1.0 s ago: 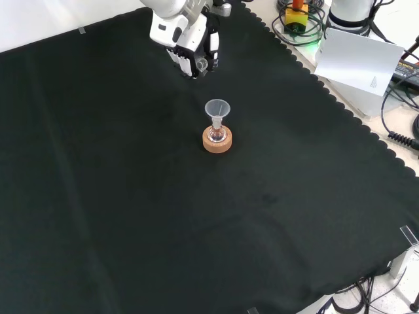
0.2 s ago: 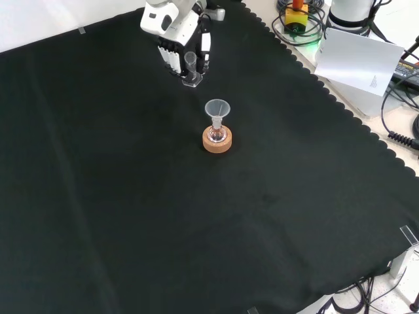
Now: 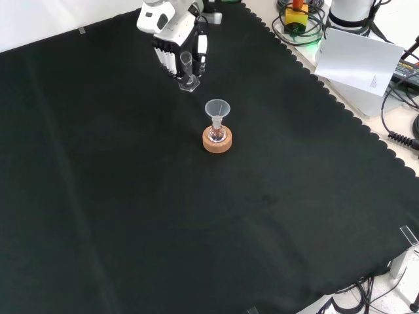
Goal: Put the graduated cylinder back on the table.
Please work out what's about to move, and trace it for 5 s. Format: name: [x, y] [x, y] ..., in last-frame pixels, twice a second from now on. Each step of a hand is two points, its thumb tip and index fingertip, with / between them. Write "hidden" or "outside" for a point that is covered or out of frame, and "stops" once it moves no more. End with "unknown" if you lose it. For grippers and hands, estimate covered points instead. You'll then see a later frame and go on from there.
clear glass graduated cylinder: [187, 72] [179, 77] [173, 79] [168, 80] [165, 82] [164, 88] [165, 90] [166, 92] stops
five-fingered robot hand: [196, 75]/[182, 78] [189, 81]/[174, 83] [182, 84]/[167, 86] [177, 85]/[162, 86] [174, 87]/[159, 88] [172, 92]/[157, 92] [174, 94]/[158, 95] [175, 97]/[160, 97] stops

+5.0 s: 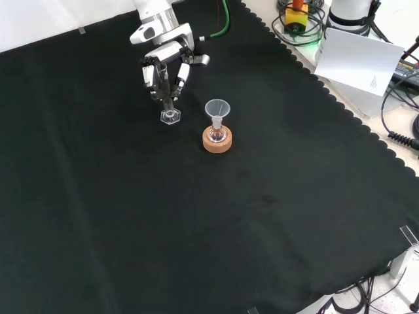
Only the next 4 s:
five-fingered robot hand: [175, 99]/[160, 99] [174, 98]/[160, 97] [176, 98]/[160, 98] [175, 98]/[158, 99] [174, 98]/[153, 101] [174, 94]/[149, 97] [173, 83]/[143, 85] [173, 69]/[137, 69] [176, 37]/[134, 33]

